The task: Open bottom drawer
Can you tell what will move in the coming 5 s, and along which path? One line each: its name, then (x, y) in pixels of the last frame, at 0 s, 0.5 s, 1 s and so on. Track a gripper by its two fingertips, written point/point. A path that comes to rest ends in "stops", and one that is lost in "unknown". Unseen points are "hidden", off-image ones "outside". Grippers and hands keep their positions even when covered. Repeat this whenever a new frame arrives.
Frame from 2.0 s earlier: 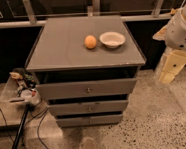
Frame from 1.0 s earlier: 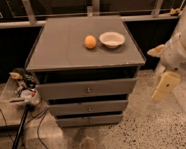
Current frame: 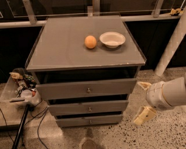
robot gripper with yellow fingers: (137, 83)/(135, 124) (135, 85)/(133, 126) (129, 92)/(127, 132) (125, 99)/(123, 136) (122, 106)/(120, 141) (120, 110)/(117, 143) (122, 109)/(117, 139) (122, 109)/(116, 139) (119, 110)/(114, 139) (116, 112)/(113, 140) (115, 113)/(112, 141)

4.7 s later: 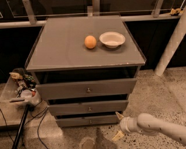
robot gripper with yellow fingers: (116, 112)/(113, 140) (115, 114)/(112, 141) (114, 115)/(111, 140) (113, 115)/(110, 139) (112, 114)/(109, 138) (112, 113)/(109, 135) (111, 112)/(108, 134) (110, 113)/(107, 133) (110, 113)/(106, 133) (108, 113)/(105, 128) (107, 116)/(105, 125)

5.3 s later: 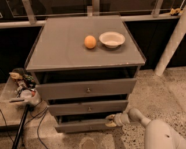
robot gripper with yellow fingers: (106, 118)/(105, 124) (109, 121)/(109, 127) (118, 130)/(118, 135) (113, 128)/(113, 135) (109, 126)/(108, 136) (106, 123)/(105, 138) (107, 118)/(107, 143) (104, 116)/(104, 140) (104, 116)/(103, 139) (103, 117)/(102, 137) (103, 119)/(101, 132)

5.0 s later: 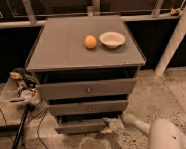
robot gripper with yellow fingers: (103, 119)/(101, 132) (103, 121)/(102, 129) (102, 124)/(102, 132) (103, 124)/(102, 132) (103, 123)/(102, 132) (103, 122)/(102, 133) (104, 117)/(103, 138) (108, 126)/(107, 139) (113, 140)/(113, 143) (109, 137)/(110, 139) (108, 133)/(108, 140)

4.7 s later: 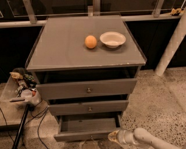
robot gripper with yellow fingers: (108, 136)/(108, 138) (109, 131)/(108, 142) (109, 127)/(108, 146) (110, 124)/(108, 148) (108, 126)/(106, 147) (106, 128)/(106, 139) (106, 130)/(106, 136) (106, 131)/(106, 136) (106, 131)/(106, 136) (107, 129)/(106, 142) (108, 126)/(106, 148)

